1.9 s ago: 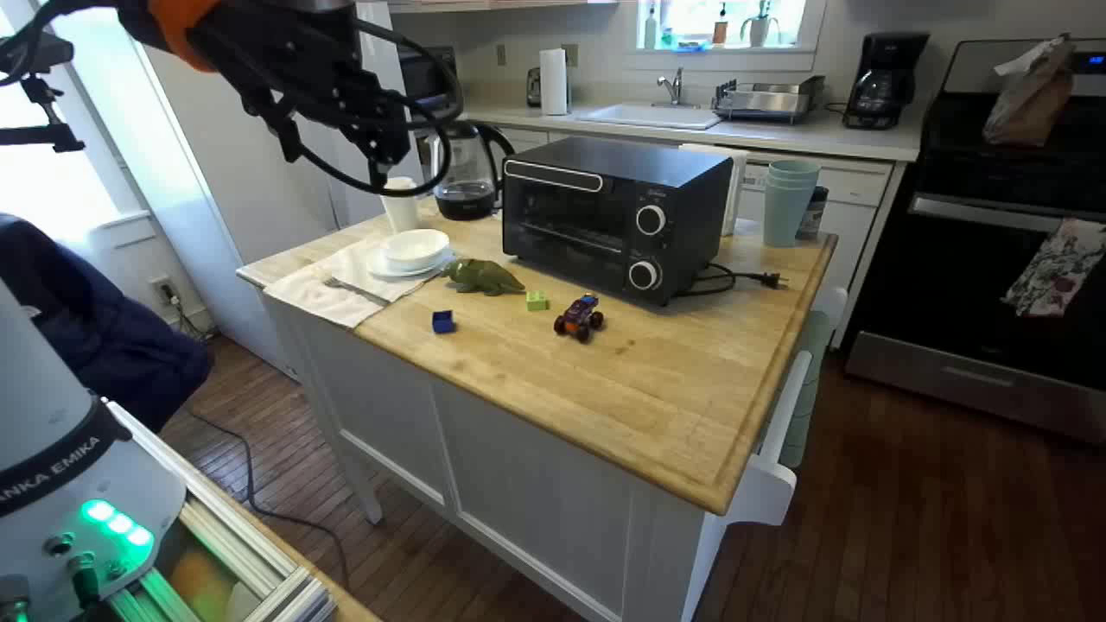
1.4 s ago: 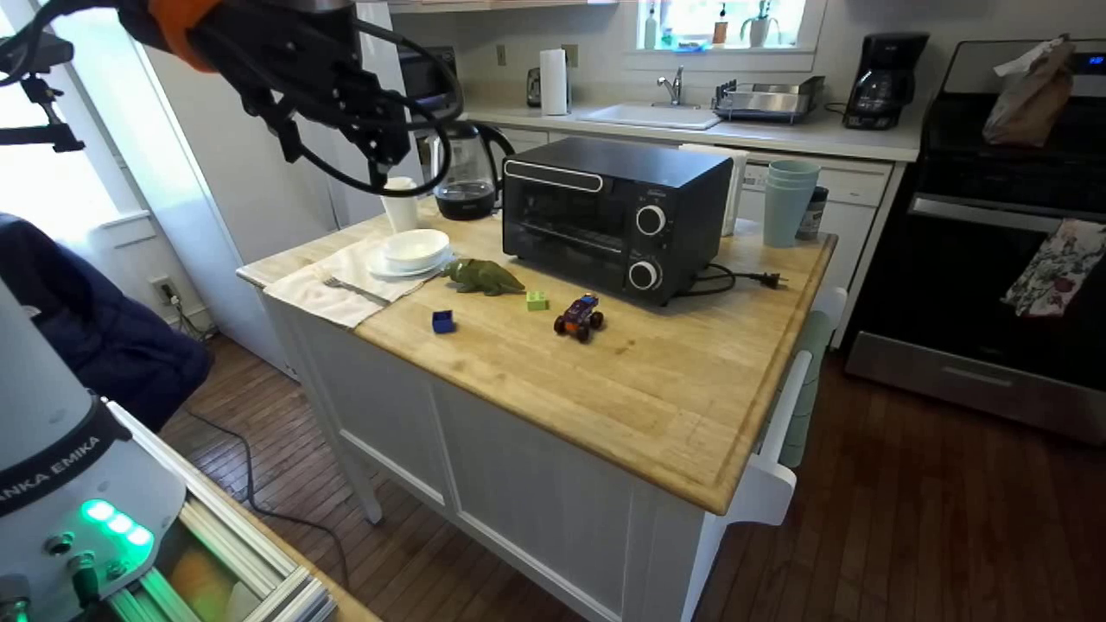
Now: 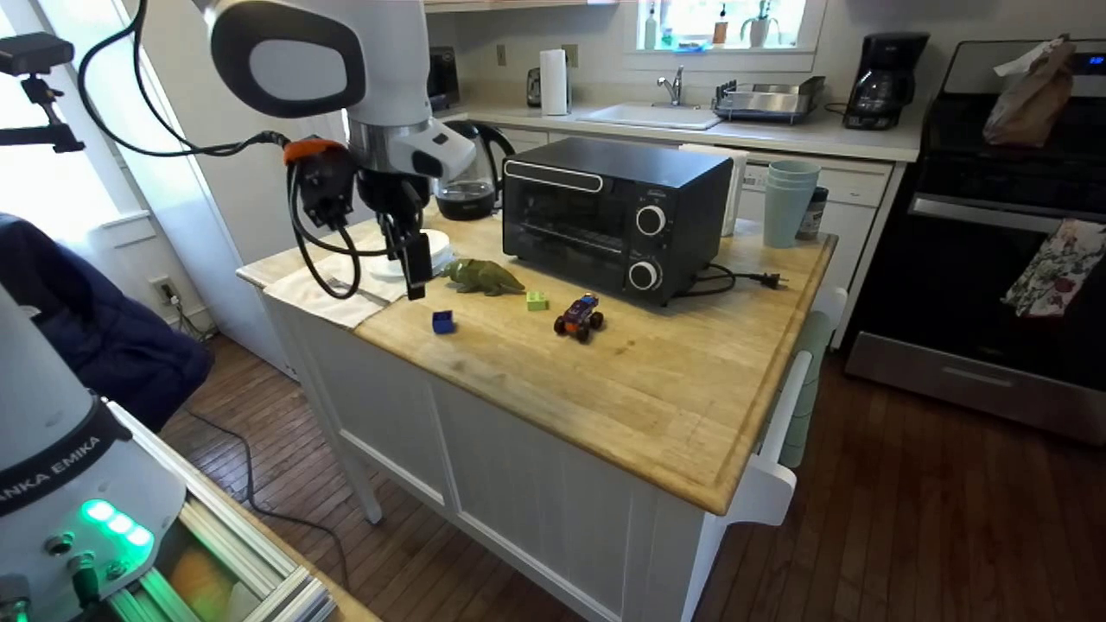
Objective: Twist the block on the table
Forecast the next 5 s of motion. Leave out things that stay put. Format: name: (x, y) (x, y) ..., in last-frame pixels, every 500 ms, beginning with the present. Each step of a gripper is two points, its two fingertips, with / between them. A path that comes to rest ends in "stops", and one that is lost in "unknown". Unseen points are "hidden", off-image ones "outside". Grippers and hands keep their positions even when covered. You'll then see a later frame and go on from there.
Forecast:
gripper: (416, 295)/(397, 260) (426, 323)/(406, 290) (429, 325)/(409, 292) (442, 326)/(428, 292) (454, 333)/(445, 301) (464, 337)/(458, 304) (456, 338)/(457, 305) stops

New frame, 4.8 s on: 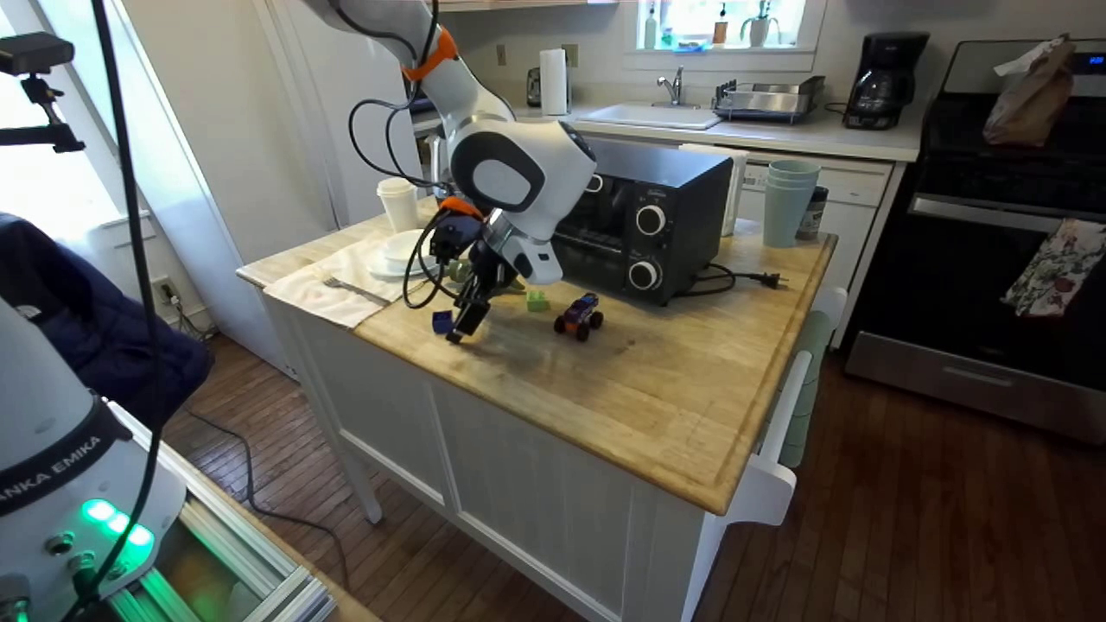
blue toy block: (444, 321) (444, 321) (447, 318) (450, 318) (461, 320) (474, 324) (486, 327) (491, 327) stops
gripper: (451, 339)/(458, 308) (444, 333)/(448, 317) (447, 328)/(451, 316) (453, 325)/(457, 312) (455, 325)/(458, 313) (466, 326)/(469, 313) (493, 332)/(496, 319) stops

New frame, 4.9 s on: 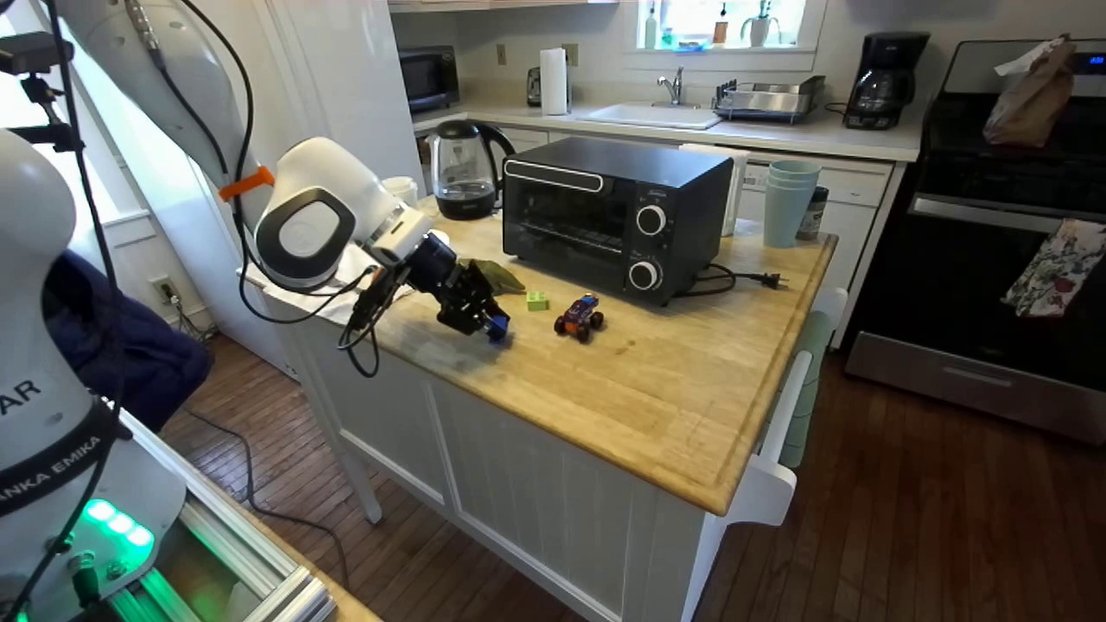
gripper: (500, 336)/(504, 322) (499, 336)/(502, 323) (494, 340)/(499, 320) (489, 341)/(497, 311) (496, 331)/(500, 304) stops

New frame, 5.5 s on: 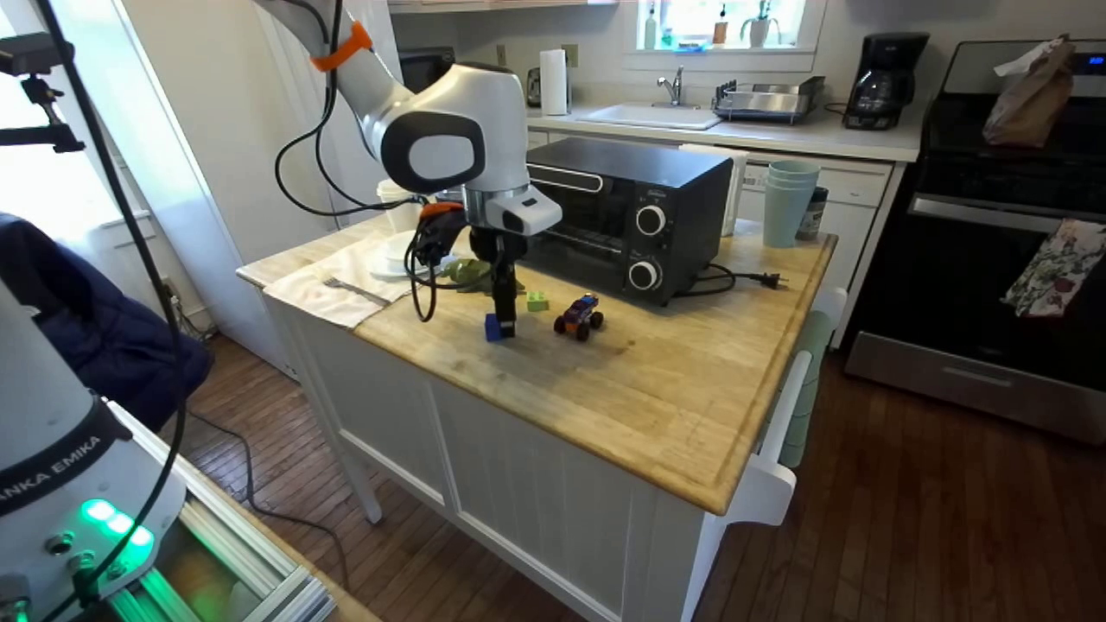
blue toy block: (494, 327) (494, 327) (494, 327) (494, 327) (489, 325) (481, 322) (485, 313) (494, 300) (495, 299) (497, 303) (495, 314)
gripper: (508, 334)/(506, 304) (507, 338)/(505, 308) (502, 342)/(499, 314) (499, 340)/(498, 327) (495, 336)/(494, 325) (485, 330)/(486, 320) (488, 327)/(490, 317) (503, 307)/(506, 297) (502, 305)/(505, 296) (504, 308)/(510, 298) (501, 320)/(507, 310)

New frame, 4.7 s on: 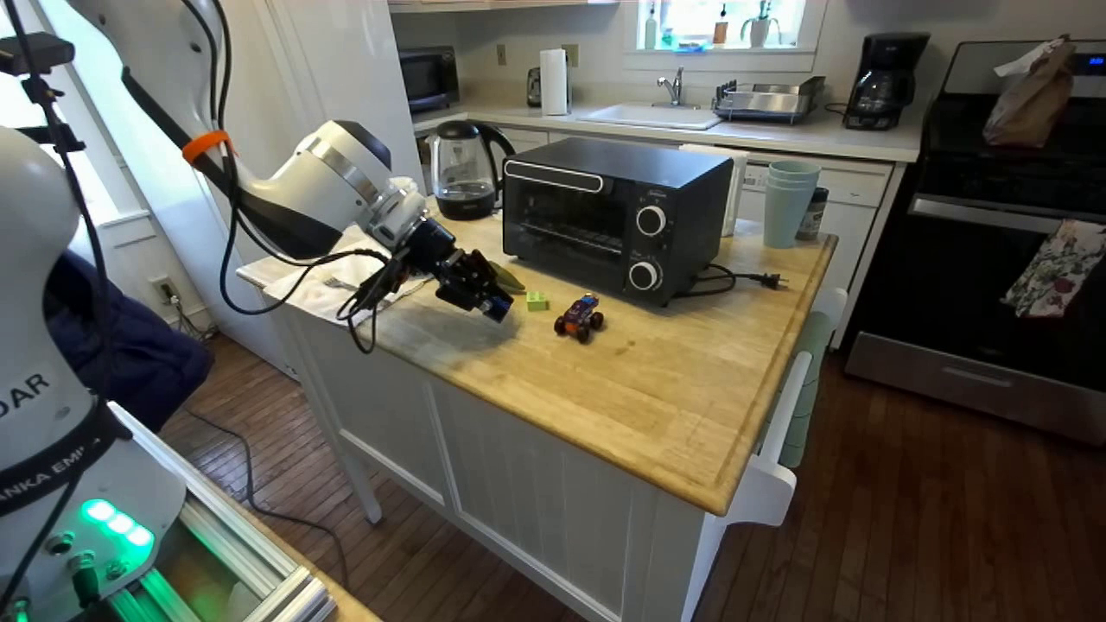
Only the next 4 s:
blue toy block: (496, 308) (494, 321) (494, 328) stops
gripper: (503, 313)/(509, 304) (500, 326)/(507, 316) (499, 335)/(506, 324) (493, 340)/(506, 319) (501, 329)/(515, 302) (521, 336)/(528, 310) (509, 340)/(512, 313) (496, 302)/(497, 275) (493, 285)/(493, 258)

